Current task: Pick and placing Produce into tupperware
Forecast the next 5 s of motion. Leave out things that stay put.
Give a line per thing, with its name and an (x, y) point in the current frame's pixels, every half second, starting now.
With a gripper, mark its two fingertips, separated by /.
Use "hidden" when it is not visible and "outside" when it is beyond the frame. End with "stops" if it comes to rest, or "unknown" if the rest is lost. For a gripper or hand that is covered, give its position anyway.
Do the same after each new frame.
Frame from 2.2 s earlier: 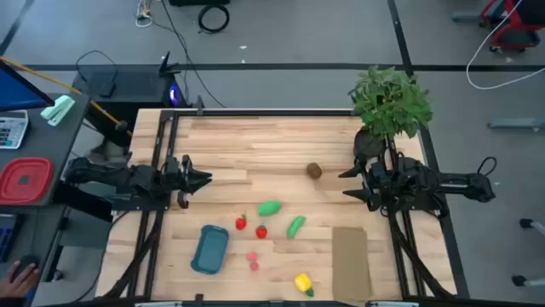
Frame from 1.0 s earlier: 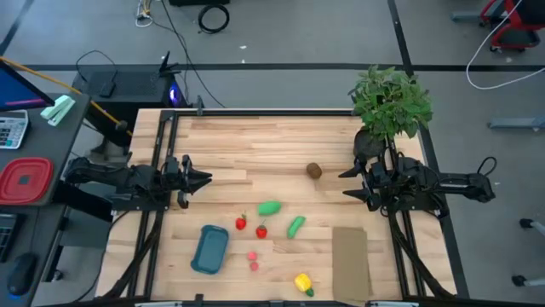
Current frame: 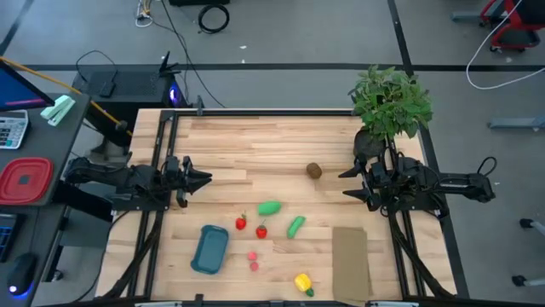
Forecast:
robot's left gripper: (212, 176)/(212, 179) (212, 174)/(212, 178) (212, 175)/(212, 179) (209, 168)/(209, 175) (219, 167)/(219, 178) (223, 168)/(224, 177) (221, 156)/(222, 167) stops
robot's right gripper: (342, 193)/(338, 177) (342, 193)/(338, 177) (342, 192)/(338, 176) (342, 191)/(338, 176) (343, 191)/(338, 178) (336, 177)/(336, 166) (325, 170)/(330, 158) (317, 173)/(326, 162) (312, 170)/(321, 160) (302, 172)/(313, 165) (306, 170)/(317, 163)

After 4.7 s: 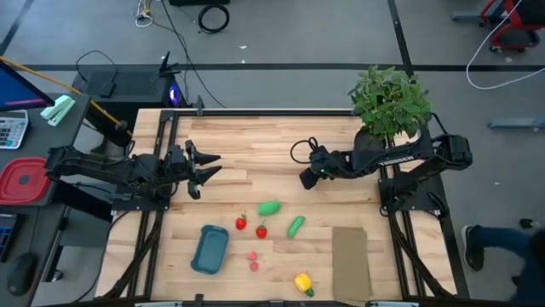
robot's right gripper: (303, 172)/(314, 165) (307, 170)/(319, 164) (308, 169)/(320, 165) (314, 171)/(327, 166) (318, 177)/(327, 166) (327, 184)/(330, 169) (330, 183)/(332, 169) (331, 187)/(333, 173) (328, 186)/(331, 171) (328, 185)/(331, 173) (305, 187)/(307, 175)

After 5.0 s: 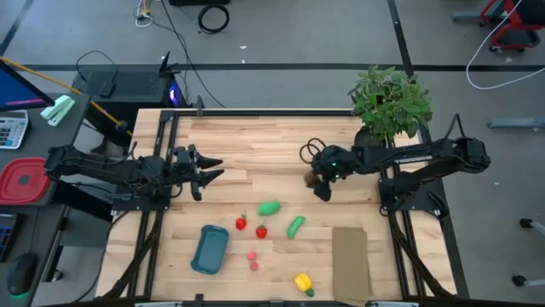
brown kiwi: (312, 179) (282, 194) (263, 225) (245, 257) (227, 288) (226, 286) (225, 284) (225, 282) (225, 286) hidden hidden
red strawberry: (241, 223) (241, 223) (239, 218) (237, 214) (235, 210) (235, 210) (235, 210) (235, 210) hidden (235, 210) (235, 210)
red strawberry: (261, 231) (261, 231) (283, 249) (305, 267) (326, 286) stops
robot's left gripper: (223, 161)/(225, 170) (221, 156)/(222, 166) (213, 145)/(214, 155) (221, 163)/(223, 171) (229, 181)/(233, 187) (232, 191)/(237, 196) (235, 201)/(240, 206) (239, 207)/(241, 213) (244, 222)/(246, 231) (230, 261)/(234, 270) (226, 287)/(230, 296)
robot's right gripper: (305, 187)/(307, 175) (277, 206)/(275, 192) (233, 231)/(231, 220) (260, 226)/(260, 216) (284, 205)/(286, 191) (300, 185)/(304, 172) (304, 182)/(309, 169) stops

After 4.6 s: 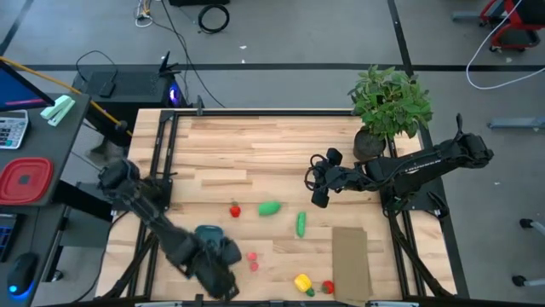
robot's left gripper: (229, 273)/(234, 282) (224, 289)/(228, 299) (224, 282)/(228, 295) (221, 285)/(226, 298) (222, 285)/(225, 299) (223, 279)/(226, 293) (234, 267)/(236, 279) (245, 253)/(246, 265) (254, 253)/(255, 265) (252, 250)/(253, 261) (252, 249)/(252, 259)

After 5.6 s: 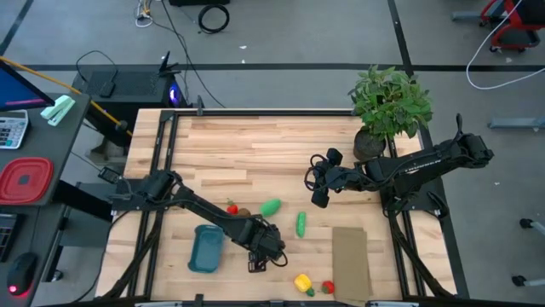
robot's left gripper: (261, 242)/(261, 253) (261, 244)/(261, 255) (258, 245)/(259, 250) (234, 235)/(235, 240) (203, 240)/(206, 245) (201, 244)/(205, 248) (203, 243)/(207, 249) (209, 240)/(216, 250) (208, 241)/(213, 249) (233, 241)/(237, 248) (250, 251)/(251, 258)

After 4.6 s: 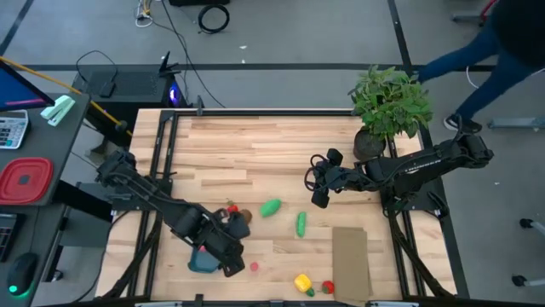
robot's left gripper: (240, 243)/(243, 250) (251, 251)/(252, 259) (255, 255)/(256, 267) (253, 261)/(254, 272) (255, 264)/(256, 274) (251, 263)/(251, 265) (235, 245)/(236, 248) (211, 246)/(212, 249) (212, 251)/(214, 255) (212, 248)/(214, 257) (212, 231)/(214, 241)

